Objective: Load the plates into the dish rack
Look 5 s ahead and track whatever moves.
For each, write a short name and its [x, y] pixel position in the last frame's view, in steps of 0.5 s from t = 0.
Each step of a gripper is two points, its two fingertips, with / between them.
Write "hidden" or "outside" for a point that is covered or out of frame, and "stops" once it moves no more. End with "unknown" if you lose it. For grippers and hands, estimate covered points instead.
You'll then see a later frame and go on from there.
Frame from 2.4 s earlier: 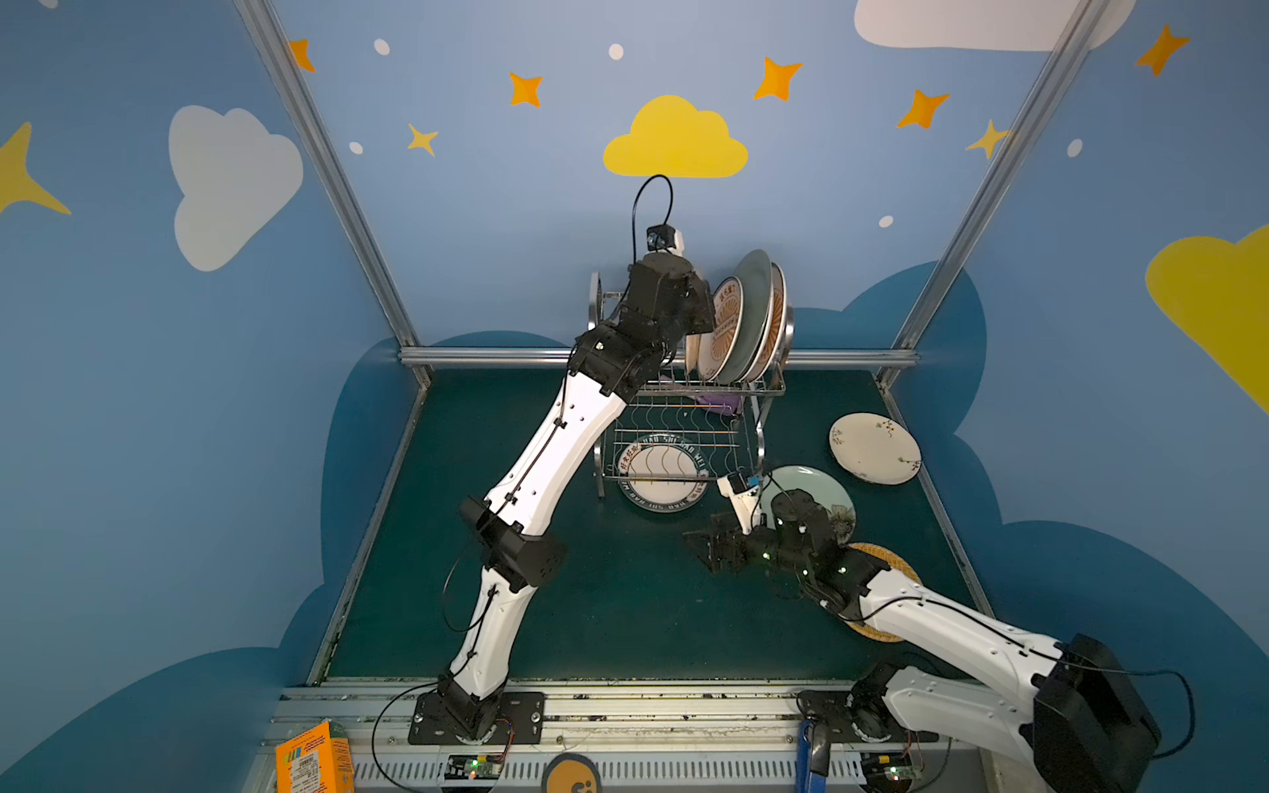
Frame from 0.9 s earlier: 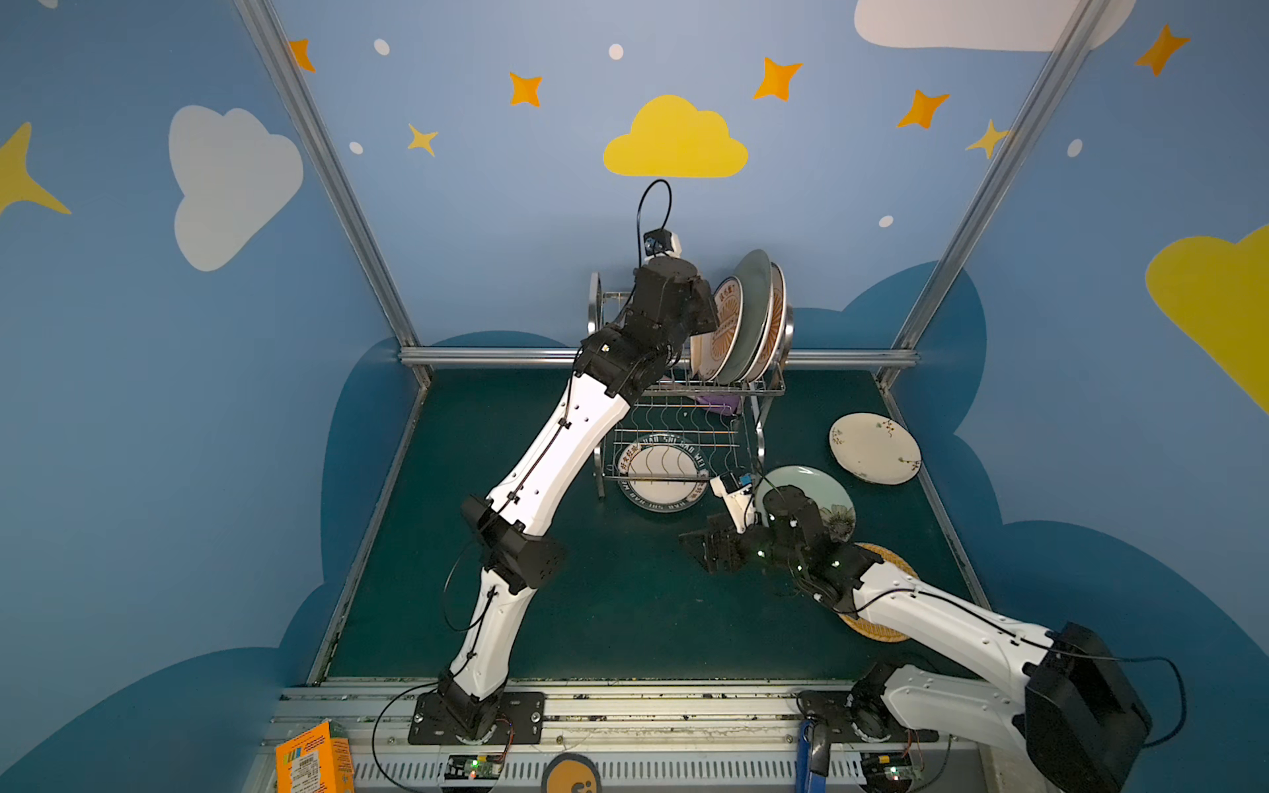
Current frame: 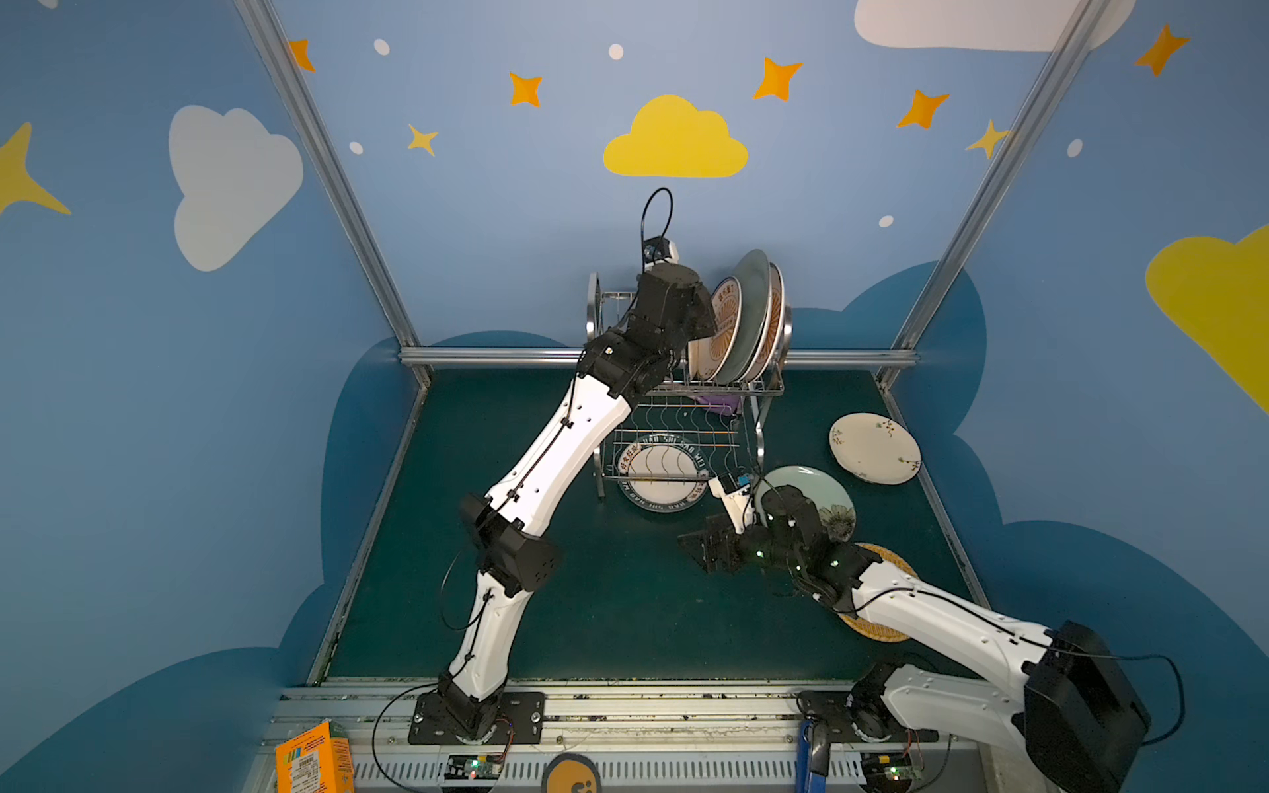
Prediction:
robot's left gripper: [691, 295]/[693, 294] [689, 295]/[691, 294] [696, 296]/[699, 296] [696, 293]/[704, 291] [697, 288]/[710, 286] [702, 278]/[722, 275] [645, 318]/[689, 309] [584, 484]/[625, 493] [568, 541]/[609, 550] stops
robot's right gripper: [678, 542]/[706, 523] [678, 542]/[706, 524] [677, 543]/[706, 524] [677, 543]/[706, 524] [677, 543]/[706, 524] [678, 544]/[706, 524] [681, 534]/[713, 519] [700, 543]/[735, 537] [695, 530]/[727, 544] [694, 499]/[706, 515] [691, 489]/[694, 500]

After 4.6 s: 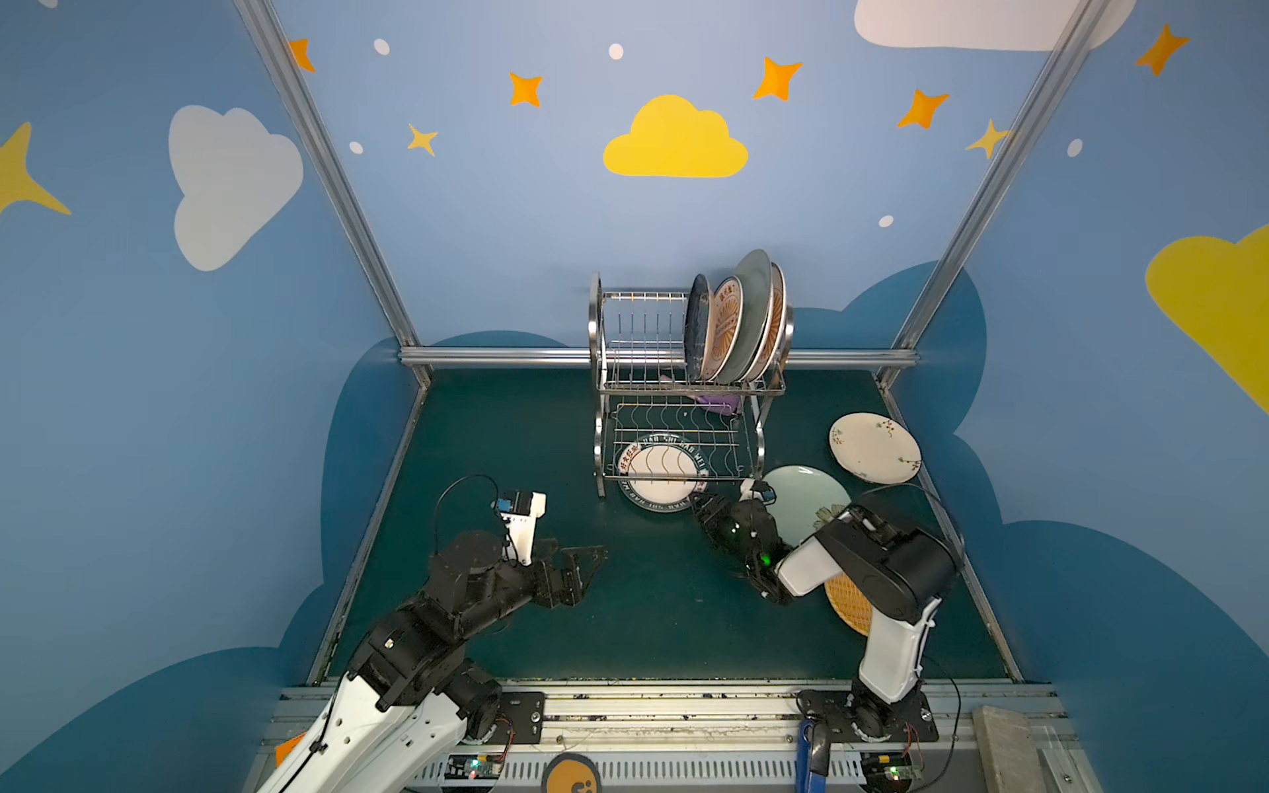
white plate with green lettered rim: [662, 474] [661, 473] [659, 471] [663, 479] [671, 497] [682, 518] [698, 540] [704, 544] [700, 528] [694, 507] [696, 499]
robot's left gripper: [561, 544]/[604, 553] [560, 543]/[603, 553] [556, 541]/[599, 549] [553, 539]/[596, 547] [551, 539]/[595, 546] [552, 538]/[595, 545] [567, 536]/[609, 541] [592, 538]/[636, 554] [627, 521]/[672, 561] [672, 526]/[699, 584] [696, 529]/[704, 564]
robot's right gripper: [692, 495]/[702, 511] [691, 489]/[693, 498] [689, 490]/[690, 496] [690, 497]/[690, 498] [698, 516]/[699, 517] [719, 542]/[719, 544] [742, 558]/[743, 559] [749, 560]/[750, 561] [748, 556]/[748, 557] [745, 519]/[745, 520] [747, 511]/[748, 512]

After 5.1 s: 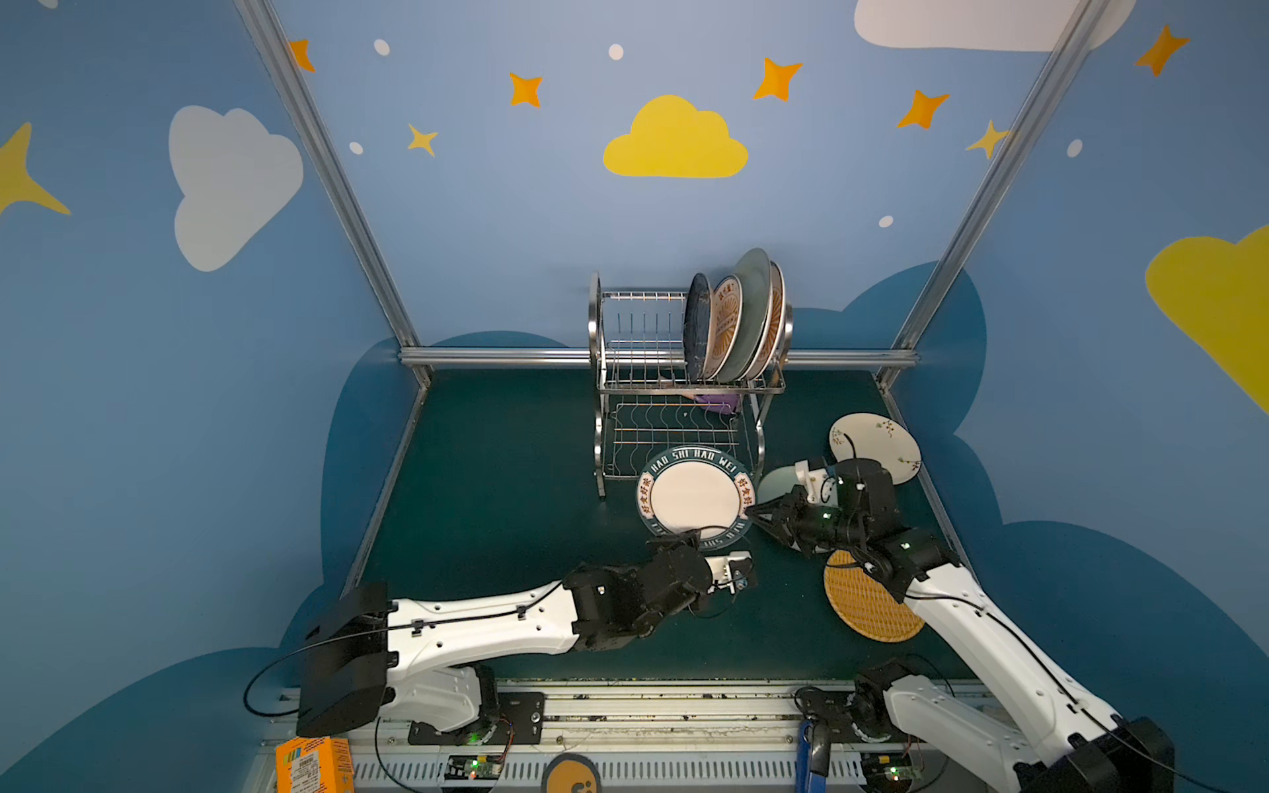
white plate with green lettered rim: [696, 498] [698, 502] [698, 510] [690, 524] [680, 474] [669, 401] [676, 328] [684, 299] stops
robot's left gripper: [698, 531]/[704, 561] [710, 533]/[711, 541] [715, 543]/[715, 545] [693, 567]/[694, 569] [669, 489]/[671, 491] [659, 385]/[662, 385] [682, 311]/[684, 311] [692, 276]/[694, 276] stops
robot's right gripper: [747, 510]/[748, 511] [749, 514]/[750, 515] [741, 489]/[754, 508] [748, 451]/[772, 471] [742, 478]/[766, 482] [737, 500]/[761, 485] [733, 505]/[757, 490] [726, 507]/[751, 493] [718, 511]/[744, 497] stops

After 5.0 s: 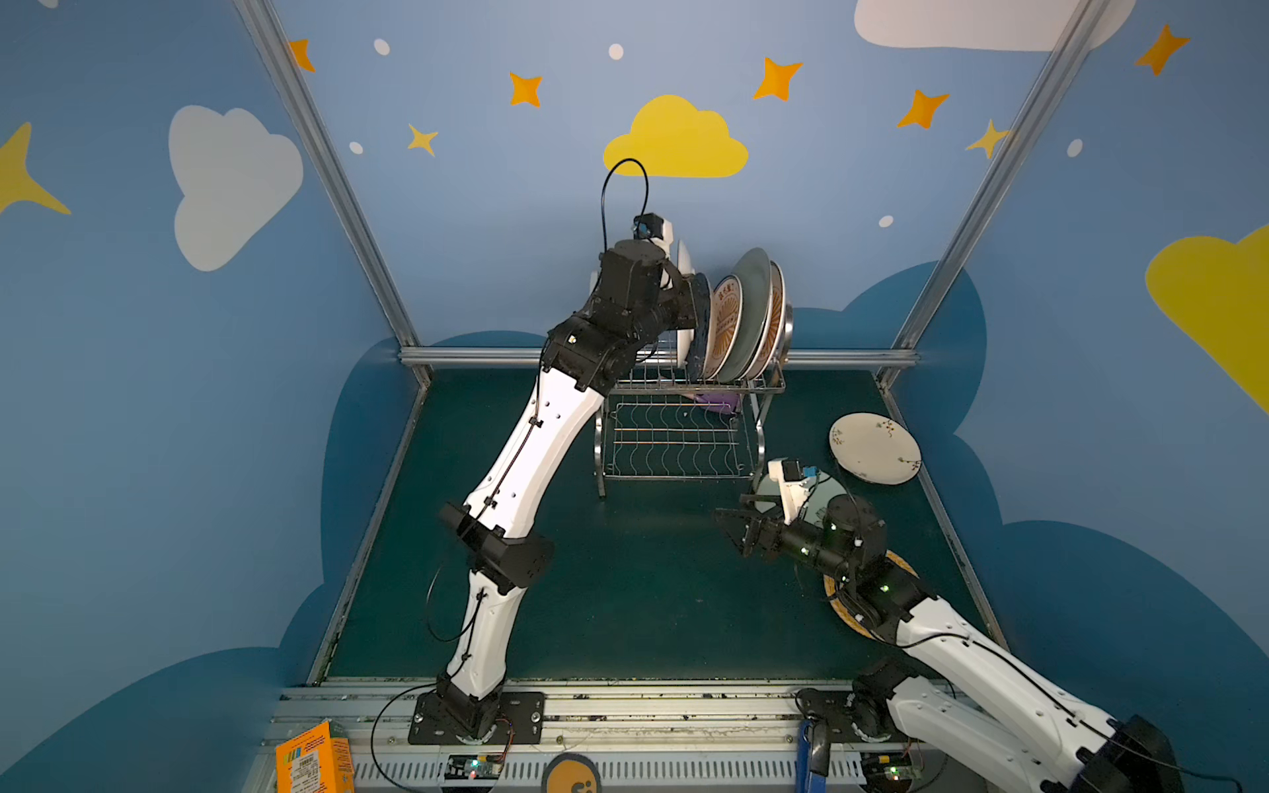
robot's left gripper: [687, 283]/[689, 283] [688, 295]/[690, 294] [686, 294]/[688, 294] [688, 294]/[690, 294] [690, 294]/[692, 294] [692, 294]/[693, 294] [692, 309]/[695, 308] [687, 321]/[696, 320] [689, 306]/[704, 305] [687, 289]/[703, 288] [666, 306]/[704, 302]

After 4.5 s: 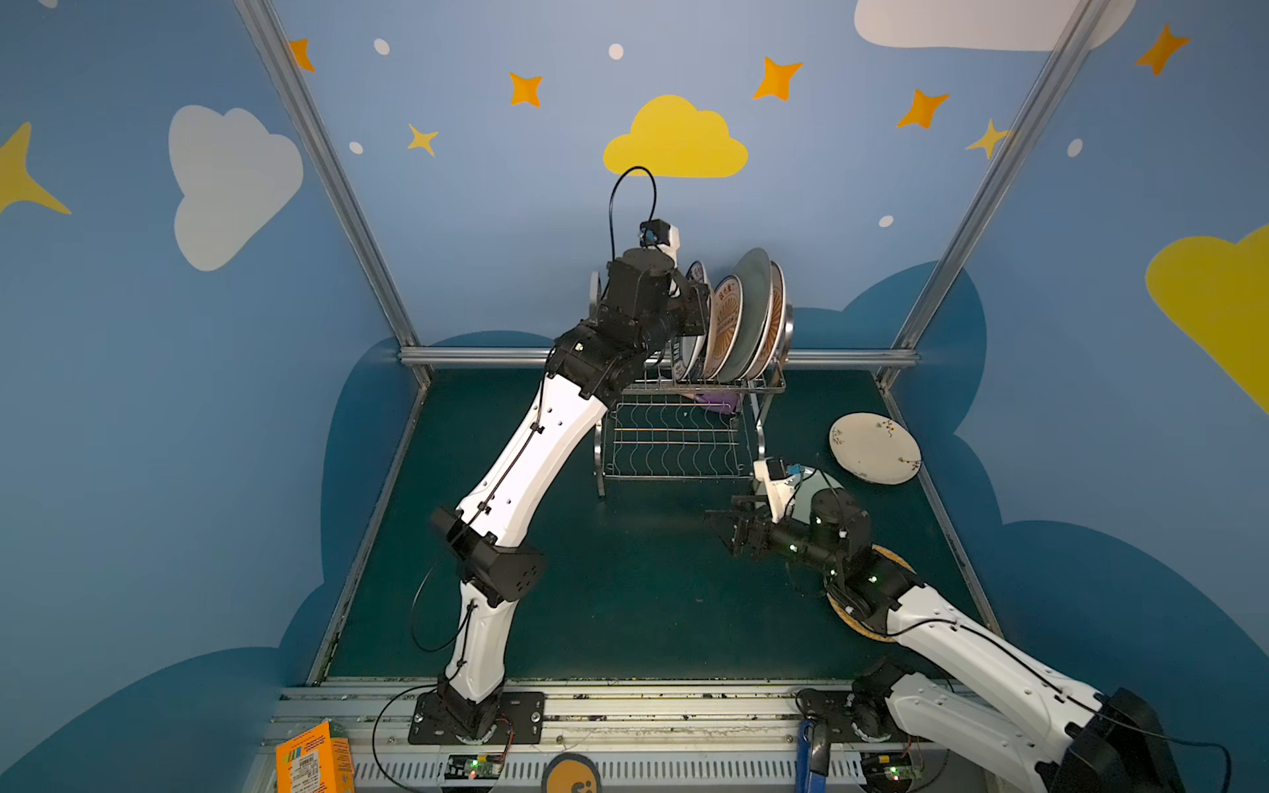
orange woven plate: [874, 591] [874, 591] [874, 591] [874, 591] [874, 591] [874, 591] [874, 591] [870, 582] [865, 572] [863, 566] [859, 561]
robot's left gripper: [687, 289]/[703, 287] [666, 306]/[704, 302] [599, 441]/[639, 452] [591, 544]/[624, 554] [594, 545]/[624, 554] [595, 542]/[625, 550] [594, 542]/[623, 547] [593, 541]/[623, 546] [591, 539]/[620, 542] [587, 535]/[616, 535] [585, 533]/[614, 532]
robot's right gripper: [704, 516]/[731, 502] [705, 516]/[733, 503] [735, 505]/[769, 500] [817, 524]/[850, 555] [901, 560]/[921, 610] [916, 577]/[926, 628] [910, 578]/[920, 629] [903, 572]/[910, 619] [898, 568]/[903, 600] [897, 576]/[899, 588] [896, 578]/[896, 580]

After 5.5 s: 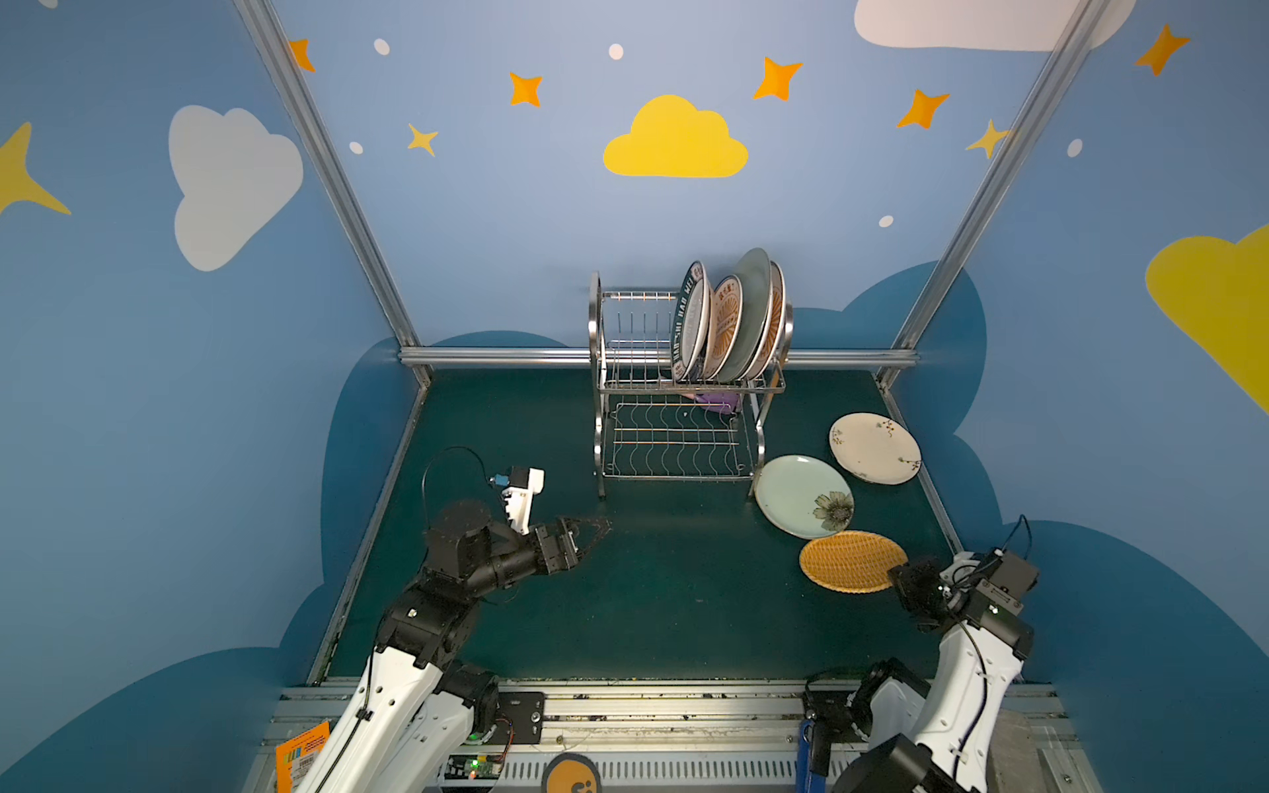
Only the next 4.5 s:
orange woven plate: [853, 561] [807, 559] [777, 531] [769, 526] [765, 525] [765, 529] [765, 532] [724, 477] [655, 384] [640, 311]
robot's left gripper: [580, 529]/[608, 525] [584, 528]/[610, 520] [636, 537]/[673, 553] [728, 537]/[755, 593] [768, 535]/[780, 563] [772, 535]/[779, 550] [783, 545]/[784, 547] [749, 558]/[750, 560] [645, 447]/[648, 448] [651, 294]/[653, 294]
robot's right gripper: [891, 572]/[891, 574] [847, 564]/[848, 566] [815, 529]/[816, 531] [807, 515]/[809, 517] [802, 517]/[804, 519] [805, 520]/[807, 522] [807, 523]/[809, 525] [782, 464]/[811, 492] [745, 489]/[772, 496] [712, 510]/[742, 501]

